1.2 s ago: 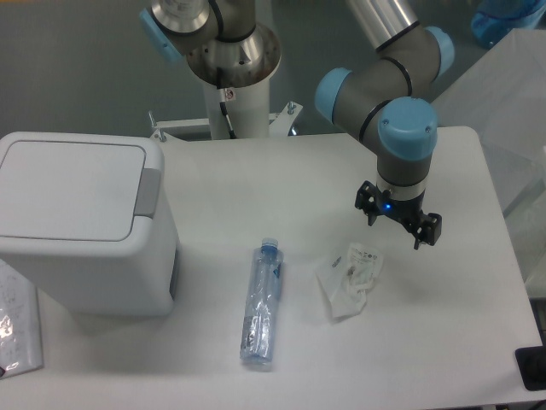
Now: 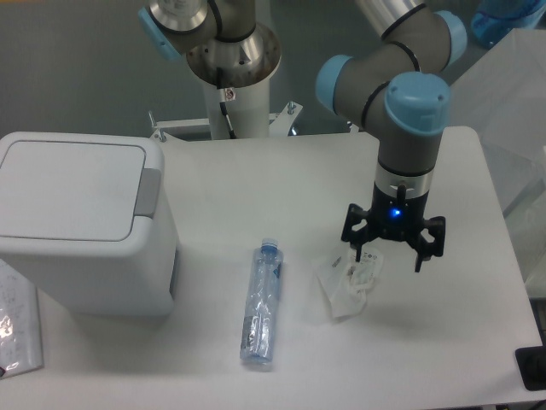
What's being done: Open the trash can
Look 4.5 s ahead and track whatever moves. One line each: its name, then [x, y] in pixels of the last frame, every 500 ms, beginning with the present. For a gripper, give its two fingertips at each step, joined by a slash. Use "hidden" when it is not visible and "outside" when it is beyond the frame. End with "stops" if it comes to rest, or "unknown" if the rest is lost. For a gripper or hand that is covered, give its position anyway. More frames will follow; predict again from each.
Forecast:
white trash can lid: [70, 190] [70, 190] [70, 190] [70, 190] [68, 187] [55, 179] [26, 173] [7, 169] stops
gripper: [419, 263]/[365, 255] [365, 273]/[305, 267] [251, 258]/[184, 244] [218, 202]/[156, 188] [216, 209]/[157, 195] [217, 212]/[159, 198] [234, 211]/[172, 198] [385, 231]/[328, 225] [446, 243]/[392, 239] [436, 242]/[388, 224]

